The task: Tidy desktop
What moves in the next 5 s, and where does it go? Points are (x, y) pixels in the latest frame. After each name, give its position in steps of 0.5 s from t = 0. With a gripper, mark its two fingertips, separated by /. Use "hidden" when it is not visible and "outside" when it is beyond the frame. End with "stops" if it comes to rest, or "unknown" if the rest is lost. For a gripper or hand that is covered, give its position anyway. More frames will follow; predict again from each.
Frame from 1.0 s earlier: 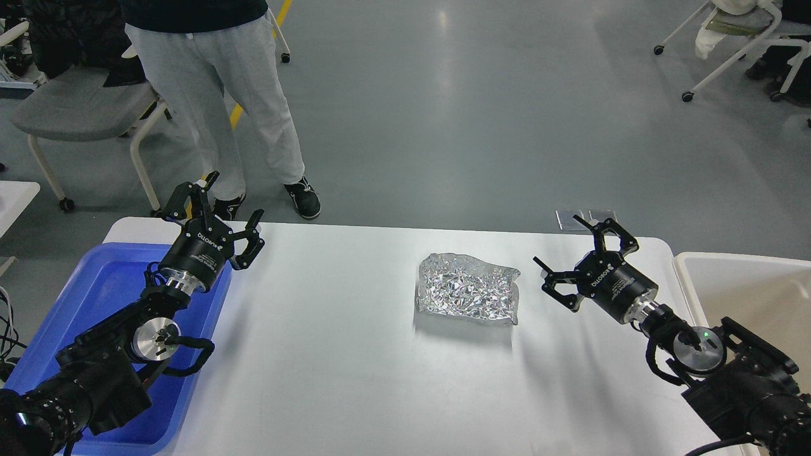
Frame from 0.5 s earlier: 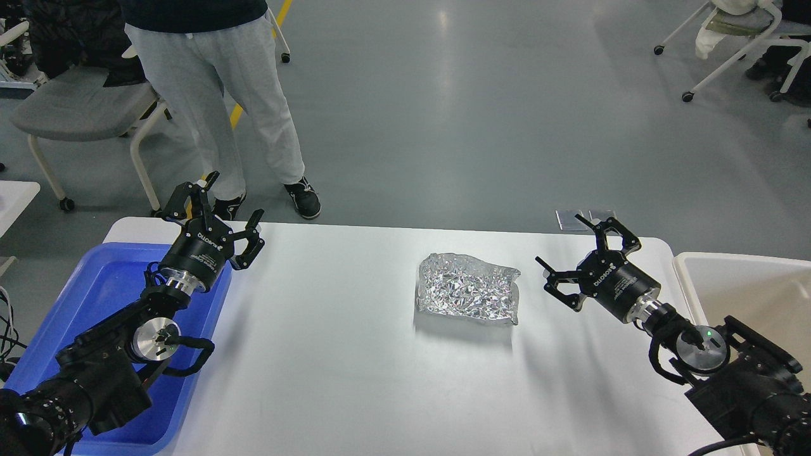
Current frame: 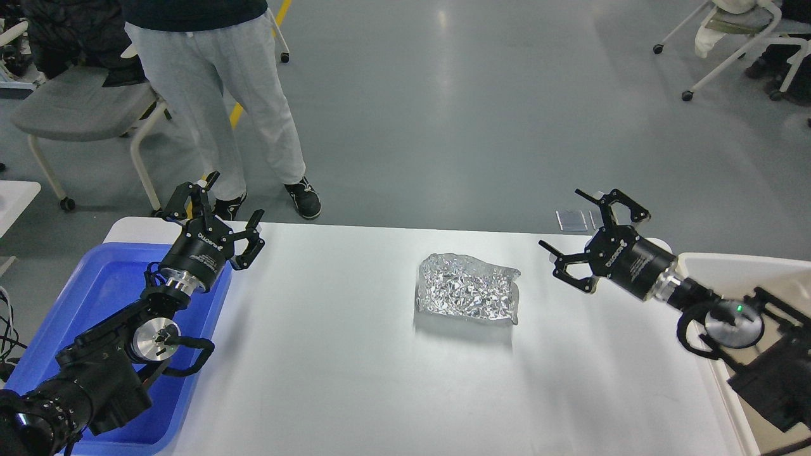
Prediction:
crumpled aluminum foil tray: (468, 289) (468, 289) (468, 289) (468, 289) (468, 289) (471, 289) (473, 288) (473, 279) (466, 237) (458, 196) (501, 154)
robot's right gripper: (576, 188)/(542, 233) (567, 171)/(558, 227) (490, 201)/(521, 237) (470, 244)/(513, 256) (498, 260)/(543, 266) (515, 277)/(559, 285) (511, 280)/(548, 291) (525, 296)/(525, 296) (510, 286)/(510, 286) (468, 240)/(468, 240) (527, 166)/(527, 166)

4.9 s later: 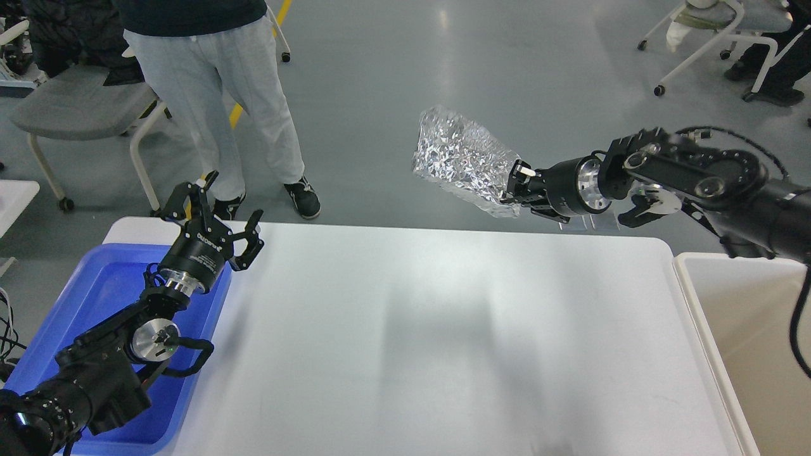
crumpled aluminum foil tray: (466, 161) (601, 133) (765, 192) hidden hidden hidden (788, 345) hidden hidden hidden hidden
robot's right gripper: (506, 182)/(506, 182) (643, 149)/(643, 149) outside outside outside outside outside (800, 351)/(804, 405) (809, 277)/(794, 326) (803, 109)/(757, 157) (646, 68)/(603, 115)

